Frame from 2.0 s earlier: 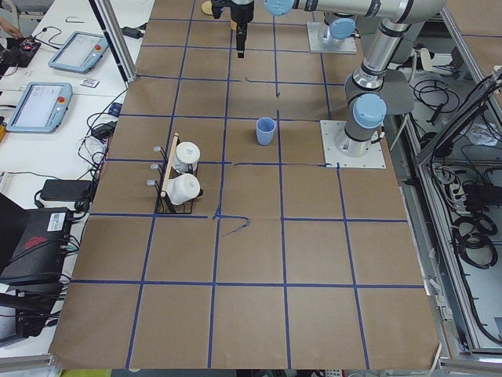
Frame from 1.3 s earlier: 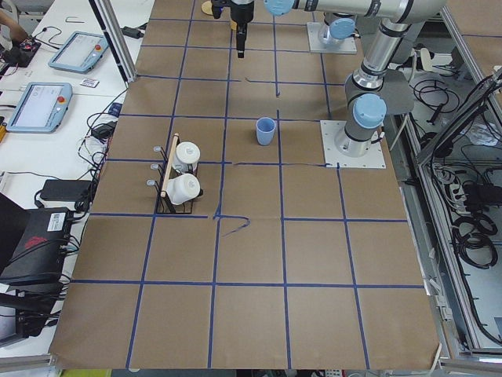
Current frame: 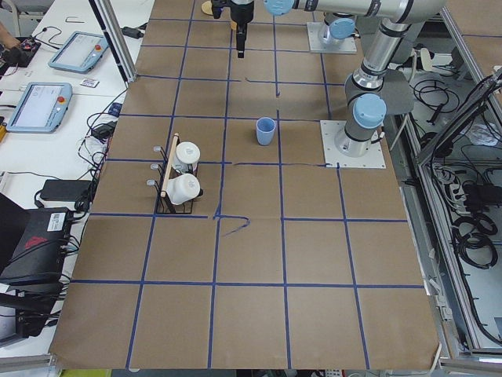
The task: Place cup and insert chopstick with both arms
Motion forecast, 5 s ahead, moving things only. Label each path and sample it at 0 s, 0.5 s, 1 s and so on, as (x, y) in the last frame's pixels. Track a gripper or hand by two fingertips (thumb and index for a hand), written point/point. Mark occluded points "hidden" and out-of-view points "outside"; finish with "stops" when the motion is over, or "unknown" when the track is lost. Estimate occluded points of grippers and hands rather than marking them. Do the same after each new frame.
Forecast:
human hand: (18, 49)/(22, 50) (18, 48)/(22, 49) (18, 47)/(22, 48) (19, 46)/(23, 46) (22, 43)/(27, 43) (25, 40)/(30, 40) (27, 38)/(32, 38) (28, 37)/(33, 37) (29, 36)/(34, 36) (28, 37)/(33, 37) (26, 41)/(31, 40)
robot's left gripper: (241, 59)/(242, 44) (241, 59)/(242, 44) (241, 59)/(242, 44) (241, 59)/(242, 44) (241, 59)/(243, 44) (242, 69)/(244, 54) (246, 87)/(247, 71) (254, 110)/(254, 94) (266, 121)/(265, 105) (267, 127)/(267, 113) (266, 123)/(266, 122)

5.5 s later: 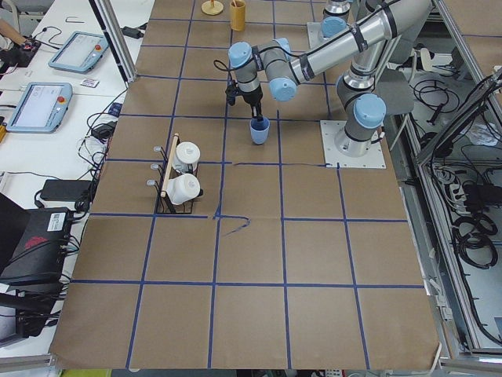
light blue cup: (260, 130) (254, 106) (248, 81) (241, 60) (227, 59) (215, 59) (210, 62) (205, 66) stops
robot's left gripper: (259, 120)/(259, 119) (253, 97)/(253, 96) (247, 68)/(246, 67) (240, 52)/(240, 52) (231, 53)/(231, 52) (214, 51)/(214, 51) (206, 58)/(206, 58) (207, 61)/(207, 58) (206, 64)/(205, 50) (203, 61)/(201, 46) (214, 53)/(216, 38)

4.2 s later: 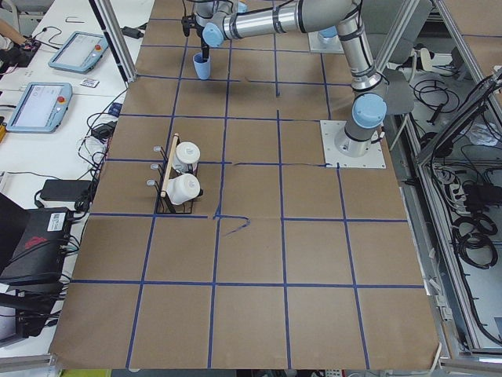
pink chopstick: hidden hidden hidden hidden hidden hidden hidden (200, 29) (196, 37) (198, 44) (202, 50)
robot's left gripper: (205, 63)/(204, 49) (206, 56)/(206, 41) (225, 55)/(227, 41) (240, 62)/(241, 47) (240, 57)/(239, 41) stops
robot's right gripper: outside outside outside outside outside outside outside (192, 8)/(192, 7) (188, 15)/(189, 13) (192, 14)/(195, 5) (212, 10)/outside

